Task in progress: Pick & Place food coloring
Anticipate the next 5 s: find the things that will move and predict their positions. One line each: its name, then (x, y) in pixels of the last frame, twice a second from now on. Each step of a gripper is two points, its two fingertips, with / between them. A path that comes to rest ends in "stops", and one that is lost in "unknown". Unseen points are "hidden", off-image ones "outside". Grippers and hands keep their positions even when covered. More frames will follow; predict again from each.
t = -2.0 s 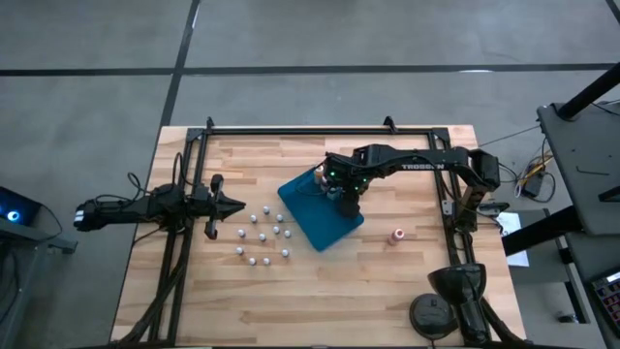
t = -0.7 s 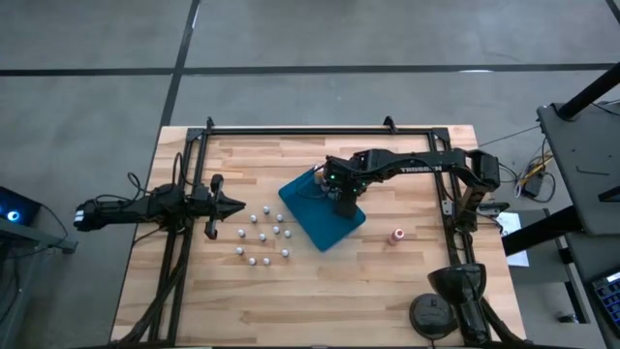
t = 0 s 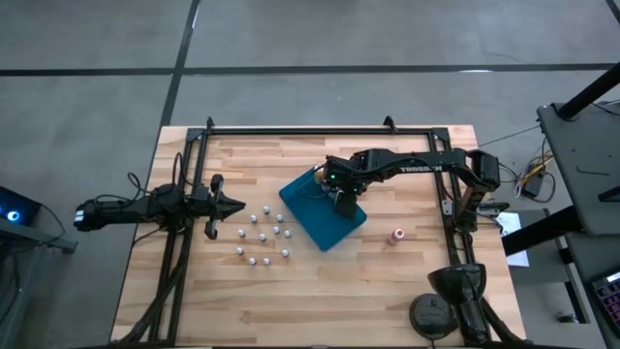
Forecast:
red food coloring bottle: (395, 237) (395, 237) (395, 237) (395, 237) (395, 237) (395, 237) (395, 237) (395, 237) (395, 237) (392, 232) (376, 223)
robot's right gripper: (342, 198)/(344, 190) (351, 198)/(352, 187) (372, 214)/(370, 202) (393, 232)/(389, 218) (401, 236)/(399, 221) (402, 240)/(399, 226) (399, 241)/(397, 227) (398, 241)/(396, 228) (398, 238)/(397, 232) (397, 235)/(396, 229) (380, 225)/(379, 219)

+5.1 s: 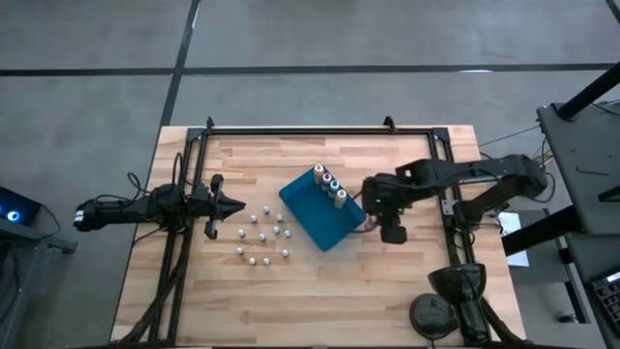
red food coloring bottle: (372, 221) (363, 214) (356, 210) stops
robot's right gripper: (377, 223)/(376, 216) (368, 215)/(367, 208) (357, 210)/(356, 203) (351, 207)/(351, 201) (352, 207)/(352, 201) (352, 207)/(352, 201) (352, 207)/(352, 200) (354, 208)/(354, 199) (359, 205)/(359, 195) (364, 208)/(364, 198) (364, 216)/(364, 215)

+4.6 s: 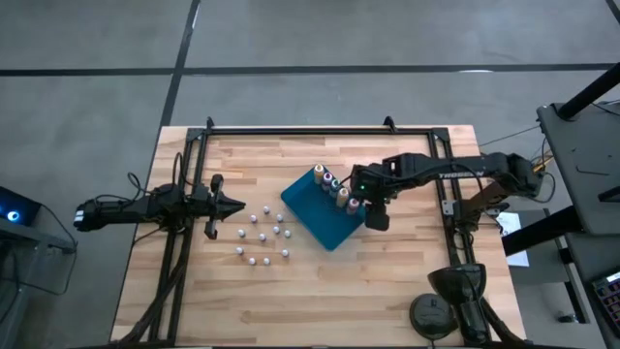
robot's right gripper: (366, 210)/(366, 201) (362, 218)/(362, 218) (359, 219)/(359, 219) (369, 209)/(369, 209) (381, 207)/(381, 207) (389, 206)/(389, 206) stops

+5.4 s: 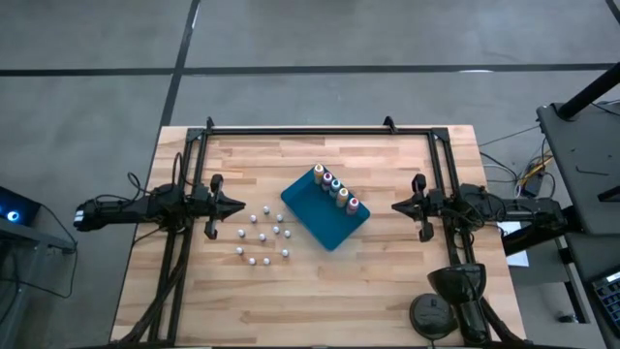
robot's left gripper: (245, 206)/(245, 206) (245, 206)/(245, 206) (245, 206)/(245, 206) (245, 206)/(245, 206) (244, 203)/(244, 203) (211, 181)/(211, 181) (174, 164)/(174, 164) (151, 135)/(151, 135) (166, 114)/(166, 114) (200, 115)/(200, 115) (232, 134)/(232, 134)

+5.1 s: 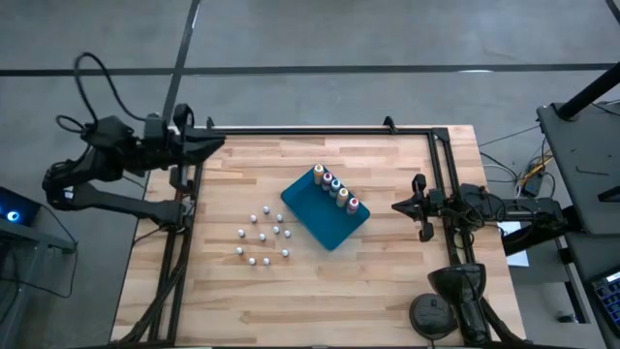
robot's left gripper: (237, 138)/(237, 138) (252, 148)/(252, 149) (253, 145)/(254, 151) (255, 145)/(257, 155) (256, 151)/(257, 162) (257, 156)/(259, 168) (264, 165)/(265, 176) (265, 164)/(266, 175) (269, 172)/(270, 182) (267, 180)/(267, 190) (266, 194)/(265, 203)

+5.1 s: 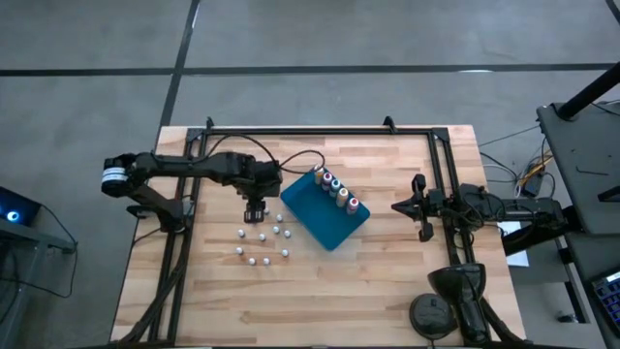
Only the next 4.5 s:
robot's left gripper: (266, 195)/(266, 204) (268, 200)/(268, 209) (270, 203)/(270, 212) (271, 205)/(270, 213) (271, 206)/(270, 212) (271, 208)/(271, 211) (270, 207)/(270, 209) (271, 200)/(271, 202) (285, 188)/(285, 191) (301, 181)/(302, 184)

